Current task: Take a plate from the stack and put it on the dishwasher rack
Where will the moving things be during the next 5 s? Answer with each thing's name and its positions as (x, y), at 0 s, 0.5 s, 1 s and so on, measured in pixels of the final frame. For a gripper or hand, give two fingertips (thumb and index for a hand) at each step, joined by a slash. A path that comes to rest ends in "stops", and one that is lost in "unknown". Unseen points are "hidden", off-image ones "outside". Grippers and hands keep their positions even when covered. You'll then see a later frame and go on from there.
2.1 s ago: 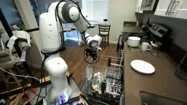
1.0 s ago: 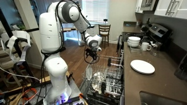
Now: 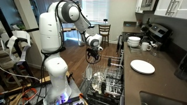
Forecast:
gripper: (95, 62)/(89, 59) (98, 61)/(92, 59) (101, 57)/(95, 58) (106, 50)/(101, 54) (109, 47)/(105, 53) (109, 47)/(105, 53) (115, 42)/(112, 50) (124, 38)/(121, 46) (124, 38)/(121, 46) (124, 40)/(121, 48) (124, 45)/(119, 51)

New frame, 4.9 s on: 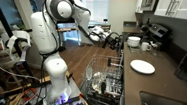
gripper: (124, 44)/(119, 50) (125, 48)/(120, 53) (128, 50)/(123, 55) (128, 53)/(123, 58) (128, 51)/(123, 57) (131, 53)/(125, 58) (134, 53)/(128, 58) (134, 55)/(130, 59) (136, 56)/(130, 60) (136, 57)/(131, 61) (137, 58)/(131, 62)

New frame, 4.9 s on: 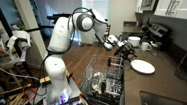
white plate: (143, 66) (143, 67) (143, 67) (144, 67) (146, 67) (145, 67) (143, 64) (142, 63) (141, 63) (142, 63) (143, 63)
gripper: (137, 57)/(131, 62) (137, 58)/(132, 62) (138, 59)/(132, 63) (137, 60)/(133, 63) (136, 62)/(135, 63) (135, 62)/(135, 62) (133, 59)/(133, 60) (132, 58)/(132, 58) (134, 56)/(131, 59) (136, 55)/(131, 59) (137, 57)/(134, 59)

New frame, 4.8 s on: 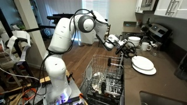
white plate: (143, 63) (143, 62) (143, 61) (142, 59) (139, 57) (136, 55) (132, 55) (127, 53) (124, 53) (121, 56) (119, 56)
gripper: (137, 56)/(133, 59) (135, 57)/(134, 58) (134, 58)/(134, 58) (132, 56)/(132, 56) (128, 52)/(128, 52) (128, 53)/(127, 53) (123, 52)/(123, 53) (119, 51)/(119, 51) (118, 50)/(118, 50) (114, 53)/(114, 53) (113, 54)/(113, 54)

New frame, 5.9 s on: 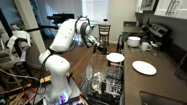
white plate: (115, 57) (114, 57) (113, 58) (111, 59) (110, 60) (105, 61) (100, 62) (99, 63) (98, 64) (96, 64) (94, 64)
gripper: (109, 55)/(109, 55) (108, 54)/(108, 55) (107, 54)/(107, 55) (107, 54)/(107, 55) (105, 56)/(105, 56) (99, 56)/(99, 56) (96, 56)/(96, 56) (95, 58)/(95, 58) (95, 58)/(95, 58) (92, 59)/(92, 59) (90, 58)/(90, 58)

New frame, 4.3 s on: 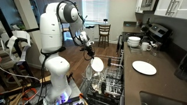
white plate: (97, 64) (95, 64) (94, 63) (94, 62) (94, 62) (94, 63) (95, 63) (94, 63) (92, 64) (91, 66) (90, 68)
human hand: (1, 59)/(0, 62) (1, 59)/(1, 62) (2, 59)/(1, 62) (3, 58)/(2, 61) (4, 58)/(4, 61) (5, 58)/(5, 61) (5, 58)/(5, 60) (5, 58)/(6, 61) stops
gripper: (94, 59)/(93, 59) (91, 58)/(91, 58) (91, 57)/(90, 57) (91, 57)/(91, 57) (91, 57)/(91, 57) (91, 57)/(91, 57) (92, 58)/(92, 58) (93, 58)/(92, 58) (91, 59)/(90, 59) (90, 61)/(89, 61) (89, 63)/(89, 63)

